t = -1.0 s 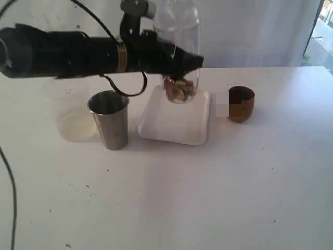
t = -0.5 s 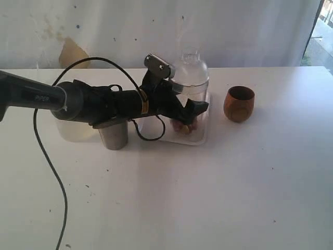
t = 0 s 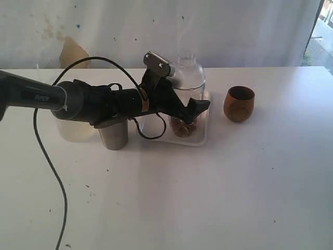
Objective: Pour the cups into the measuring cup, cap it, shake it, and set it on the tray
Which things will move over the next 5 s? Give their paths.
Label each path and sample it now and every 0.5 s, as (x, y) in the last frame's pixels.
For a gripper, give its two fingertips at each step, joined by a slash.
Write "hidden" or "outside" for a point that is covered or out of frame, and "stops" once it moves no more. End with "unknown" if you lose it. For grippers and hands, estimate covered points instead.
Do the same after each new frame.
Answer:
robot's left gripper: (181, 85)/(209, 105) (183, 47)/(213, 70) outside outside outside outside outside outside outside stops

